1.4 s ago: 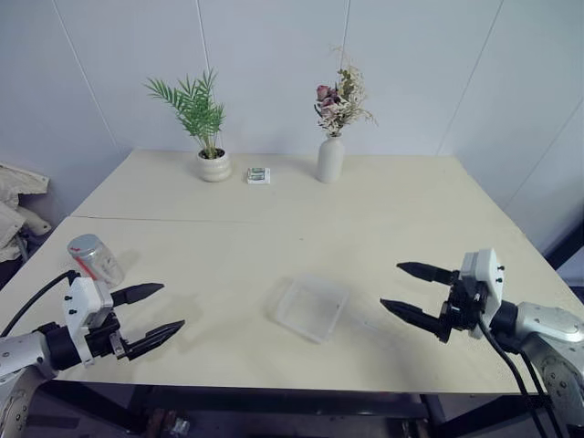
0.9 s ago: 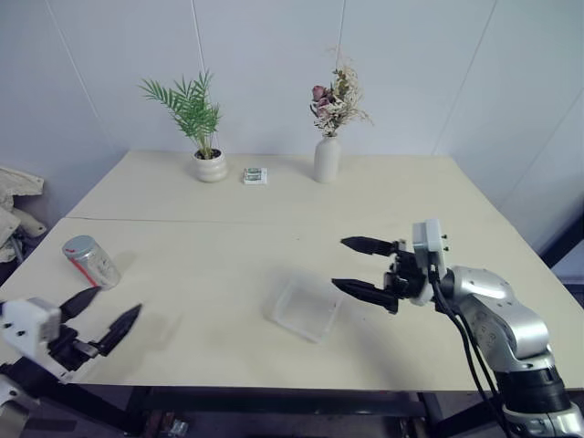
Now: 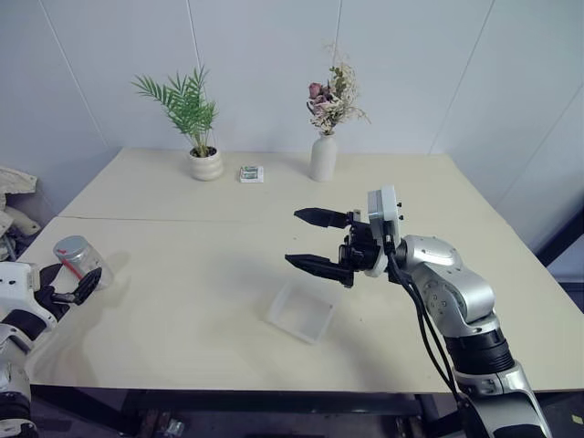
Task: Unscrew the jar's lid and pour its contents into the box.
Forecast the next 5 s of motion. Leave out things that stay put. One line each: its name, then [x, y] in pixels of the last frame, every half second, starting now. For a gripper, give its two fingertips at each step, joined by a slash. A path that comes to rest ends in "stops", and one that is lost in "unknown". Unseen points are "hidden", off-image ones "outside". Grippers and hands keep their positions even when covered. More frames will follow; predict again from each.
silver can-shaped jar: [84, 264] [103, 258] [121, 252] [168, 255] [265, 263] [291, 265] [294, 267] [293, 270] [292, 287] [285, 284] [283, 273]
gray lid with red mark: [70, 247] [91, 241] [111, 234] [162, 237] [261, 241] [289, 242] [293, 244] [293, 247] [295, 264] [287, 261] [284, 250]
left gripper: [62, 264]/[101, 267] [85, 254]/[120, 258] [107, 244]/[139, 248] [160, 243]/[187, 252] [266, 247]/[281, 266] [293, 250]/[305, 270] [296, 252]/[308, 273] [296, 256]/[306, 277] [297, 271]/[304, 299] [292, 267]/[297, 294] [289, 259]/[297, 283]
right gripper: [293, 214]/[284, 256] [296, 214]/[286, 254] [299, 214]/[288, 251] [304, 220]/[291, 253] [301, 220]/[278, 251] [299, 223]/[272, 252] [296, 230]/[273, 253] [292, 235]/[274, 256] [284, 249]/[284, 281] [281, 243]/[290, 289] [277, 218]/[273, 262]

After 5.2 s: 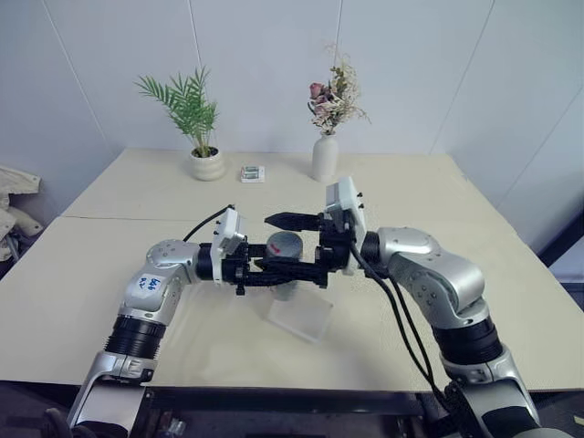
right gripper: [264, 220]/[254, 263] [282, 217]/[271, 256] [301, 214]/[289, 250] [336, 203]/[320, 234] [304, 208]/[289, 243] [274, 213]/[255, 249] [273, 217]/[253, 250] [283, 217]/[265, 251] [291, 219]/[276, 252] [296, 220]/[281, 254] [282, 216]/[270, 253]

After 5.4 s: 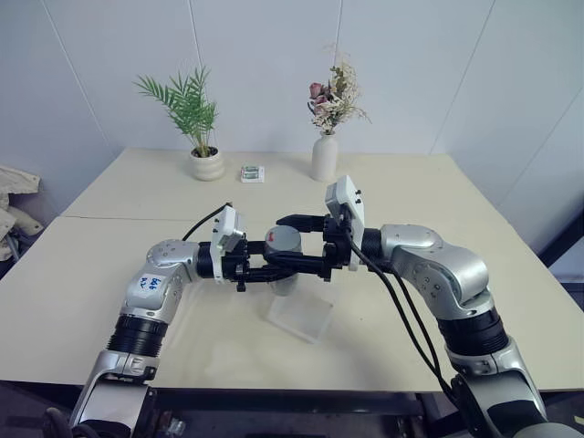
silver can-shaped jar: [283, 263] [284, 263] [282, 265] [278, 263] [273, 259] [274, 255] [270, 251] [266, 242] [266, 230] [275, 234] [286, 236]
gray lid with red mark: [283, 239] [284, 239] [279, 224] [340, 239] [420, 283] [409, 296] [407, 298] [410, 300] stops
left gripper: [287, 249]/[298, 270] [287, 249]/[298, 271] [286, 251]/[297, 272] [283, 251]/[293, 272] [277, 246]/[288, 267] [277, 241]/[290, 261] [273, 238]/[286, 257] [269, 229]/[282, 248] [268, 218]/[281, 237] [279, 224]/[291, 240] [295, 231]/[303, 241]
right gripper: [276, 223]/[263, 256] [273, 226]/[263, 252] [266, 216]/[259, 232] [330, 230]/[319, 242] [415, 273]/[399, 281] [426, 273]/[398, 282] [420, 249]/[397, 277] [422, 252]/[404, 293] [429, 263]/[414, 308] [423, 260]/[407, 305] [412, 253]/[397, 294]

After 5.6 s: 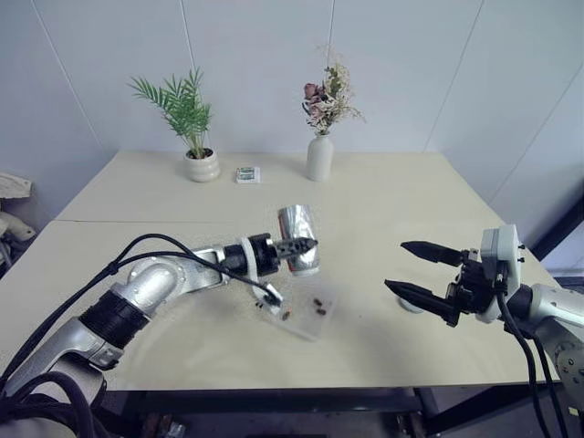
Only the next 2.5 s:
silver can-shaped jar: [299, 240] [237, 235] [173, 246] [144, 255] [142, 260] [137, 263]
left gripper: [313, 240]/[318, 242] [236, 230]/[254, 230] [158, 236]/[187, 238] [125, 244]/[160, 247] [123, 253]/[162, 256] [79, 257]/[124, 275]
right gripper: [400, 245]/[384, 281] [381, 246]/[369, 285] [359, 248]/[349, 289] [346, 247]/[337, 288] [343, 245]/[335, 287] [348, 244]/[342, 285]

